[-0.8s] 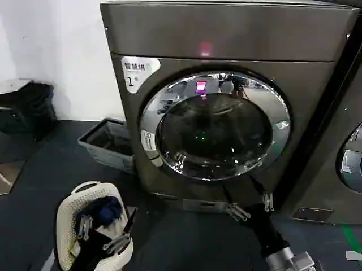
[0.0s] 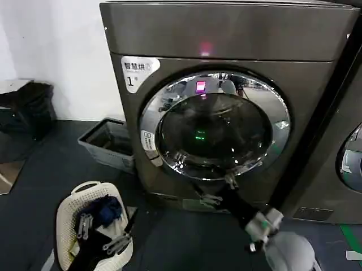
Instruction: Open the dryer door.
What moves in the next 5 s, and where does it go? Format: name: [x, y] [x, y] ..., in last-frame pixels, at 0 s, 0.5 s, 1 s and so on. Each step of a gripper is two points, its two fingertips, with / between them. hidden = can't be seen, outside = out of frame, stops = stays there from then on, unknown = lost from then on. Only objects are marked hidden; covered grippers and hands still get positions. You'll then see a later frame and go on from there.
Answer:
round chrome-rimmed dryer door: [215, 126] [215, 126] [215, 126] [215, 128] [214, 131] [213, 140] [213, 149] [217, 156] [217, 156] [227, 164] [254, 186]
robot's left gripper: [106, 206]/[134, 218] [111, 210]/[139, 223] [114, 211]/[141, 224] [111, 211]/[138, 223] [82, 205]/[107, 211] [64, 182]/[86, 185] [68, 167]/[87, 171] [109, 159]/[124, 167] [149, 157]/[162, 170] [178, 171]/[189, 189] [207, 188]/[220, 211]
robot's right gripper: [186, 175]/[202, 159] [165, 168]/[179, 151] [152, 158]/[165, 141] [144, 162]/[156, 145] [148, 182]/[156, 161] [154, 208]/[158, 182] [170, 233]/[170, 202] [202, 253]/[198, 218] [260, 221]/[265, 196] outside outside

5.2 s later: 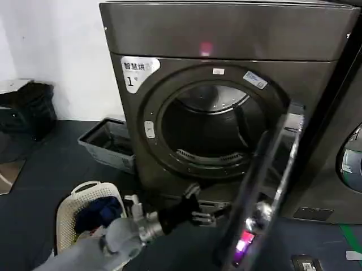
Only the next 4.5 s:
round chrome-rimmed dryer door: [263, 193] [303, 198] [330, 195] [349, 188] [351, 179] [352, 175] stops
robot's left gripper: [217, 190]/[232, 214] [249, 196]/[265, 222] [282, 193]/[299, 220] [301, 188]/[319, 214] [299, 179]/[318, 203] [257, 187]/[272, 216] [187, 205]/[196, 233] [114, 214]/[117, 239] [80, 219]/[82, 243] [78, 219]/[79, 244]

